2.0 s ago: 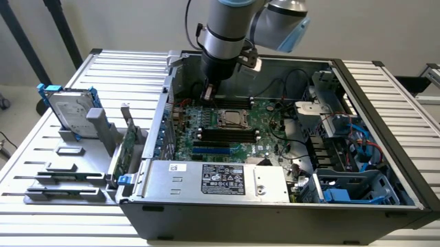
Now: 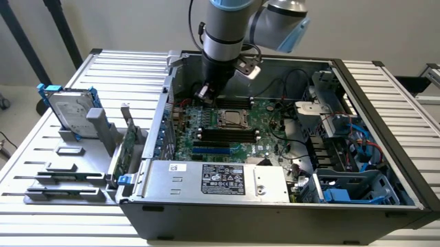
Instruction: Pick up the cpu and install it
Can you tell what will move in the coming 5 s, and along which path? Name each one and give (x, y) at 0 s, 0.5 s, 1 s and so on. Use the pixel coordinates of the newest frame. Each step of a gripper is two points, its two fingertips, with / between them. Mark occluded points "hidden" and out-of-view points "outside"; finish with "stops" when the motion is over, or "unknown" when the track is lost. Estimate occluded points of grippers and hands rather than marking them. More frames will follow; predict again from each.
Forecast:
gripper: (211, 107)/(212, 107) (210, 107)/(210, 107) (208, 106)/(208, 106) (205, 105)/(205, 105) (204, 103)/(205, 103) (205, 101)/(205, 101) (205, 99)/(205, 99) stops

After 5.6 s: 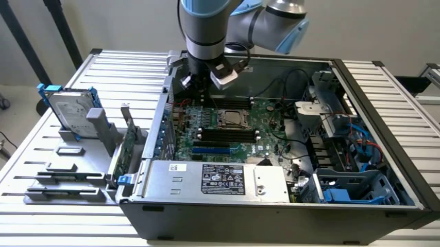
thin metal CPU socket lever: (215, 104) (216, 103) (216, 103) (216, 102) (218, 102) (219, 101) (223, 101) (228, 102) stops
gripper: (206, 95)/(206, 95) (206, 94)/(206, 94) (208, 94)/(208, 94) (210, 94)/(210, 94) (213, 94)/(213, 94) (215, 93)/(216, 93) (218, 93)/(219, 92) (219, 93)/(219, 93) (219, 95)/(219, 95) (219, 98)/(219, 98) (220, 100)/(220, 100)

